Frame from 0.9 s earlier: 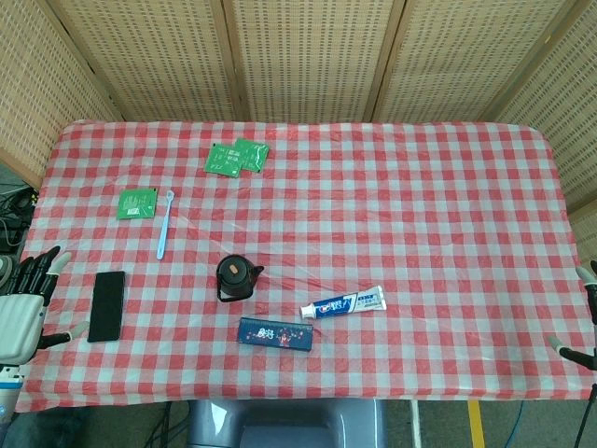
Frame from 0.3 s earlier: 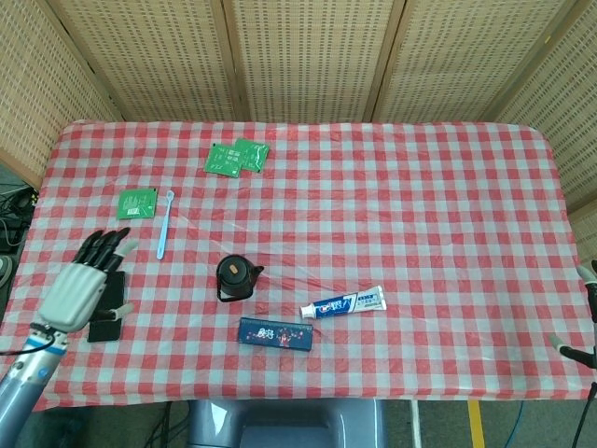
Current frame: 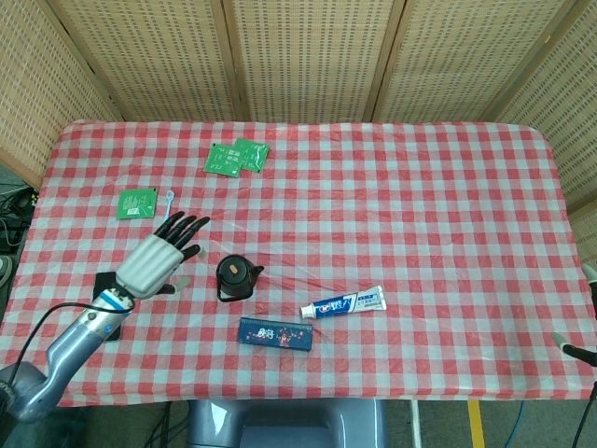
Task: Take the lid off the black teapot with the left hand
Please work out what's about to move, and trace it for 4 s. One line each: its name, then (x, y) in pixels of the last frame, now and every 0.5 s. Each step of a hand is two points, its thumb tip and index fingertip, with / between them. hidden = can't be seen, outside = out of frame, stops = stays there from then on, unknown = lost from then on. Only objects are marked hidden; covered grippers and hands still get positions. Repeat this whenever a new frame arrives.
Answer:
black teapot lid: (234, 271) (234, 271) (234, 271) (234, 271) (234, 271) (235, 271) (216, 248) (192, 252) (191, 259)
left robot hand: (188, 279)/(203, 255) (214, 269)/(227, 256) (220, 273)/(230, 261) (226, 272)/(234, 263) (230, 272)/(235, 265) (232, 271)/(236, 265) (214, 248)/(217, 240) (190, 253)/(192, 245) (190, 268)/(198, 221)

